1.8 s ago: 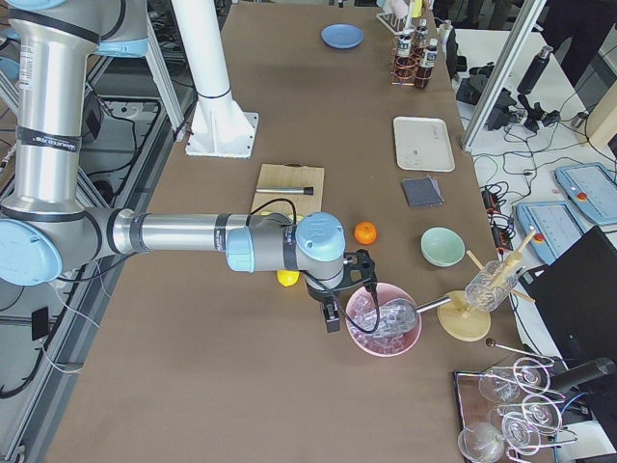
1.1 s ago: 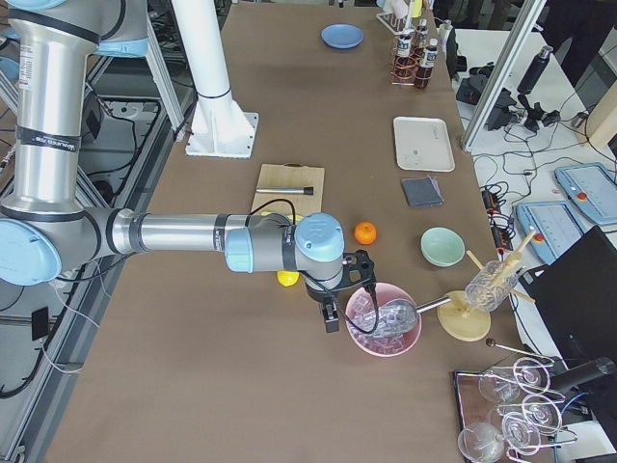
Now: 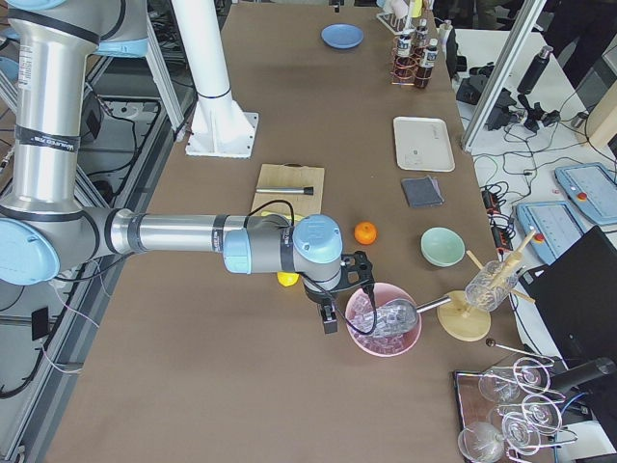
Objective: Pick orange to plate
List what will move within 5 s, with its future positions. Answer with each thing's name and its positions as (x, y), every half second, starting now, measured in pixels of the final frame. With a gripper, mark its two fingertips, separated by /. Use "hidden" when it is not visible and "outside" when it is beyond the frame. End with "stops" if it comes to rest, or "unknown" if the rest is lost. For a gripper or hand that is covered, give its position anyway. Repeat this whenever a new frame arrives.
robot's left gripper: (341, 9)/(336, 15) (341, 9)/(336, 15) (341, 9)/(336, 15) (341, 9)/(336, 15) (341, 9)/(336, 15) (341, 9)/(336, 16) (347, 15)/(343, 22) (349, 19)/(344, 28) (346, 26)/(341, 35) (345, 32)/(343, 35) (352, 35)/(352, 36)
robot's right gripper: (321, 292)/(328, 326) (319, 289)/(326, 323) (318, 290)/(325, 324) (316, 291)/(323, 326) (315, 292)/(322, 326) (315, 292)/(322, 326) (314, 296)/(320, 330) (313, 298)/(319, 332) (314, 296)/(320, 331) (316, 293)/(322, 327) (331, 269)/(335, 301)

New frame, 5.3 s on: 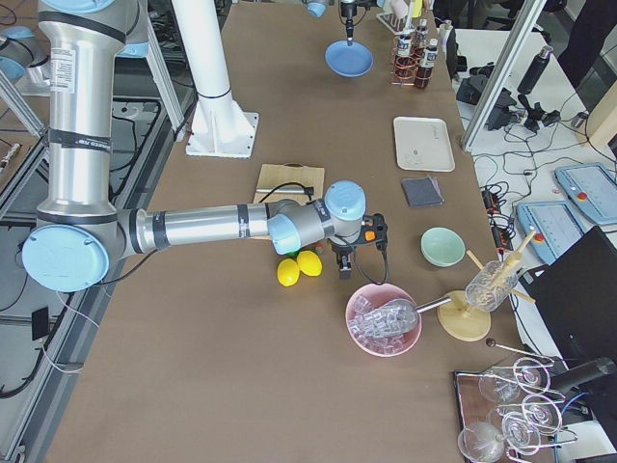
blue plate: (349, 58) (341, 92) (332, 113) (324, 126) (323, 130) stops
orange: (365, 232) (365, 232) (365, 232) (365, 232) (360, 208) (354, 182) (343, 158) (322, 138) (316, 132) stops
robot's left gripper: (348, 50)/(348, 51) (340, 84)/(340, 84) (325, 111)/(325, 111) (319, 116)/(319, 117) (318, 115)/(319, 116) (327, 97)/(328, 100) (340, 70)/(340, 74) (344, 62)/(343, 67) (344, 61)/(343, 67) (344, 61)/(343, 66) (348, 49)/(347, 53)
robot's right gripper: (340, 242)/(344, 271) (356, 216)/(360, 241) (365, 216)/(370, 238) (367, 221)/(372, 243) (366, 225)/(369, 242) (364, 188)/(365, 205) (343, 141)/(340, 156) (321, 129)/(317, 141) (318, 129)/(314, 141) (322, 126)/(317, 142) (340, 133)/(334, 152)

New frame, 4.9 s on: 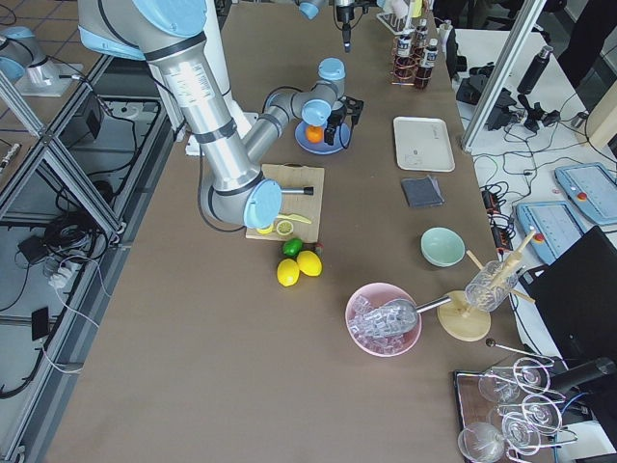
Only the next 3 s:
robot's left gripper: (347, 53)/(346, 56) (352, 29)/(349, 33) (348, 10)/(345, 15) (343, 8)/(341, 13) (344, 7)/(341, 13) (343, 3)/(340, 11) (339, 4)/(337, 12)
robot's right gripper: (337, 128)/(330, 146) (345, 176)/(344, 199) (333, 273)/(340, 304) (322, 316)/(329, 352) (323, 322)/(331, 358) (325, 319)/(333, 354) (327, 317)/(335, 352)

